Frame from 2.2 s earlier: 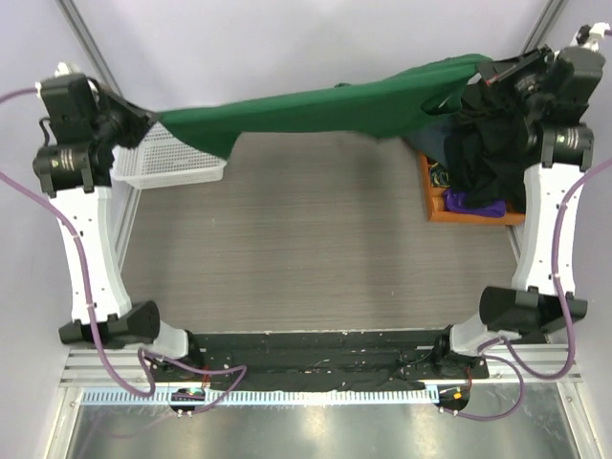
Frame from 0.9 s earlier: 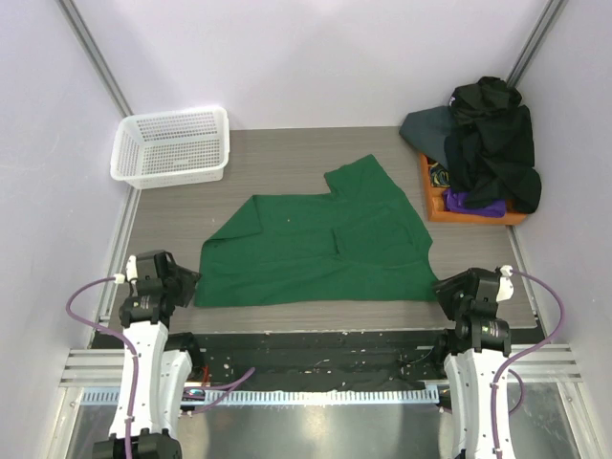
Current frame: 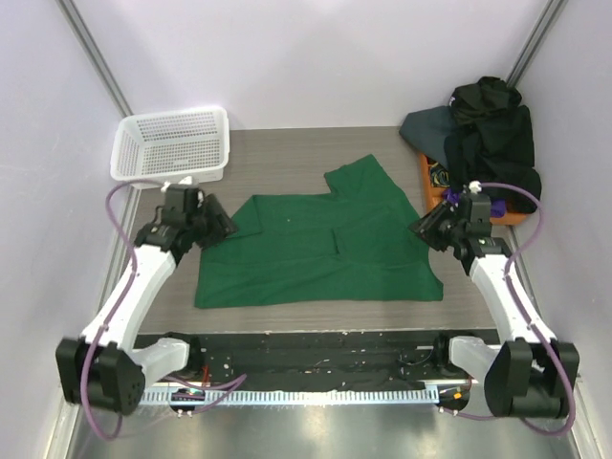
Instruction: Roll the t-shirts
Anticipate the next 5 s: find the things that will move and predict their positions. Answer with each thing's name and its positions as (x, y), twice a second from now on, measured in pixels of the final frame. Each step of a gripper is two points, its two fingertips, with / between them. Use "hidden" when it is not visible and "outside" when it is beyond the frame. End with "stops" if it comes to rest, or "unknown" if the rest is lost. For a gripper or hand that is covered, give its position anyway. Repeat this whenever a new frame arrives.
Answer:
robot's left gripper: (223, 236)/(237, 228) (246, 220)/(257, 217) (254, 216)/(263, 215) (258, 226)/(263, 226) (256, 227)/(263, 227) (259, 227)/(260, 227) (254, 223)/(255, 223) (246, 218)/(246, 218) (233, 215)/(233, 215) (227, 212)/(228, 212) (226, 212)/(226, 212)
robot's right gripper: (410, 227)/(417, 233) (395, 209)/(402, 214) (350, 237)/(356, 239) (346, 240)/(352, 242) (346, 239)/(353, 242) (346, 239)/(353, 242) (347, 239)/(353, 242) (350, 204)/(360, 208) (367, 164)/(379, 166) (366, 155)/(378, 157) (364, 157)/(375, 159)

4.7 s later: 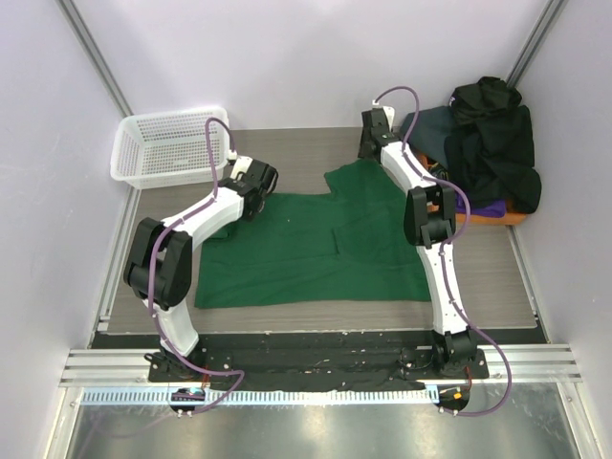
robot's left gripper: (226, 212)/(227, 212) (226, 212)/(226, 212) (226, 212)/(226, 212) (223, 211)/(223, 211) (220, 202)/(220, 202) (220, 198)/(220, 198) (222, 196)/(222, 196) (219, 201)/(219, 201) (215, 206)/(215, 206) (220, 200)/(220, 200) (216, 207)/(216, 207)
robot's right gripper: (365, 155)/(376, 157) (365, 157)/(377, 158) (367, 156)/(378, 157) (371, 155)/(373, 156) (377, 162)/(377, 162) (378, 153)/(379, 153) (381, 155)/(381, 155) (384, 169)/(385, 169) (393, 178)/(394, 178) (399, 187)/(399, 187) (403, 201)/(404, 201)

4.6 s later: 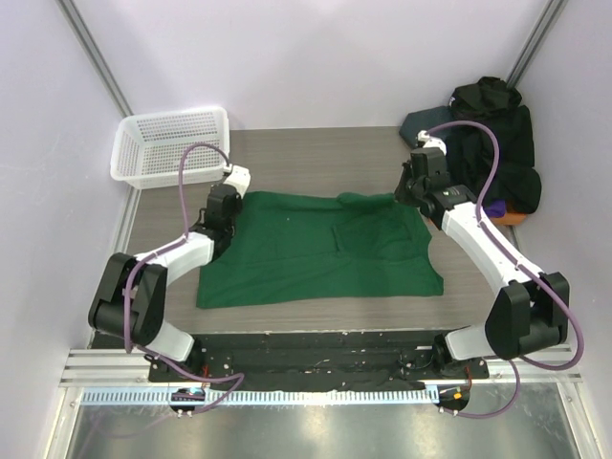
green t-shirt: (322, 250) (322, 253) (322, 256) (322, 260) stops
robot's left gripper: (220, 202)/(220, 202) (215, 208)/(215, 209) (211, 216)/(211, 216) (209, 224)/(209, 224) (207, 232)/(208, 233) (196, 240)/(214, 241) (173, 246)/(204, 230) (197, 243)/(226, 227) (205, 263)/(234, 249) (205, 264)/(234, 250) (212, 256)/(240, 242)
robot's right gripper: (399, 192)/(400, 192) (405, 200)/(406, 200) (411, 208)/(412, 208) (416, 224)/(417, 224) (418, 243)/(419, 243) (412, 248)/(428, 257) (385, 242)/(396, 246) (364, 243)/(376, 247) (355, 243)/(367, 247) (348, 272)/(358, 275) (366, 254)/(372, 256)

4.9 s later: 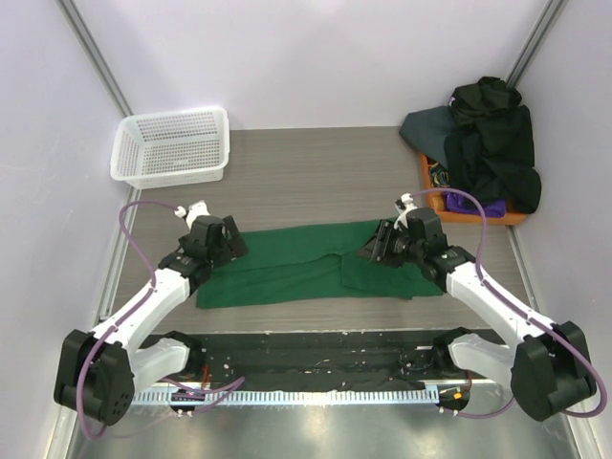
green t-shirt: (322, 262) (322, 262) (322, 262) (322, 262) (322, 262) (322, 261) (321, 261) (320, 260) (320, 260) (321, 255) (321, 246)
robot's left gripper: (213, 257)/(242, 244) (218, 252)/(218, 251) (224, 248)/(225, 247) (216, 253)/(216, 253) (213, 255)/(213, 255) (215, 246)/(215, 245) (212, 252)/(213, 252) (211, 250)/(211, 250) (212, 238)/(212, 238) (218, 249)/(219, 249) (236, 253)/(236, 253)
robot's right gripper: (357, 254)/(367, 256) (388, 252)/(388, 252) (398, 257)/(398, 257) (401, 262)/(401, 262) (405, 261)/(405, 261) (400, 224)/(400, 224) (417, 229)/(417, 229) (426, 230)/(426, 230) (415, 230)/(415, 230) (408, 233)/(408, 233) (384, 199)/(384, 199)

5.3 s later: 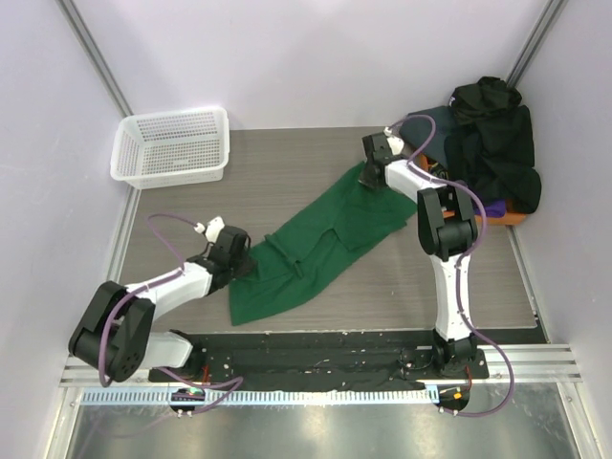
green t-shirt: (321, 243) (326, 246) (331, 249) (331, 249) (331, 249) (331, 249) (328, 244) (325, 235) (326, 227) stops
robot's left gripper: (250, 264)/(250, 264) (285, 307)/(285, 307) (292, 322)/(295, 322) (278, 263)/(278, 263) (300, 211)/(300, 210) (315, 189)/(315, 189) (309, 191)/(309, 191) (294, 180)/(294, 180) (291, 162)/(294, 161) (272, 188)/(283, 184) (262, 282)/(280, 279)
robot's right gripper: (366, 185)/(366, 185) (342, 163)/(342, 163) (333, 164)/(333, 164) (338, 149)/(338, 149) (368, 201)/(368, 201) (373, 211)/(373, 211) (367, 196)/(367, 196) (351, 167)/(351, 167) (349, 158)/(353, 160) (368, 180)/(376, 182) (376, 271)/(389, 274)

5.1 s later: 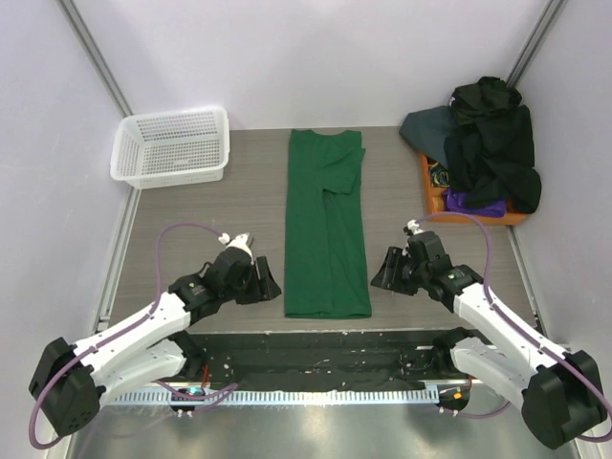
green t-shirt: (326, 227) (326, 227) (326, 227) (326, 227) (325, 227) (325, 228) (325, 227) (324, 224) (323, 222) (323, 215) (323, 212)
robot's left gripper: (263, 293)/(280, 290) (271, 308)/(287, 304) (280, 308)/(291, 305) (284, 307)/(284, 307) (283, 303)/(283, 303) (277, 311)/(284, 310) (279, 313)/(285, 312) (283, 309)/(283, 309) (279, 293)/(279, 293) (279, 280)/(280, 280) (281, 269)/(281, 269)
robot's right gripper: (373, 282)/(385, 285) (365, 307)/(374, 311) (366, 312)/(366, 312) (366, 311)/(366, 311) (364, 305)/(365, 305) (363, 310)/(370, 312) (366, 314)/(366, 314) (363, 312)/(363, 312) (358, 295)/(358, 295) (365, 281)/(365, 281) (364, 272)/(364, 272)

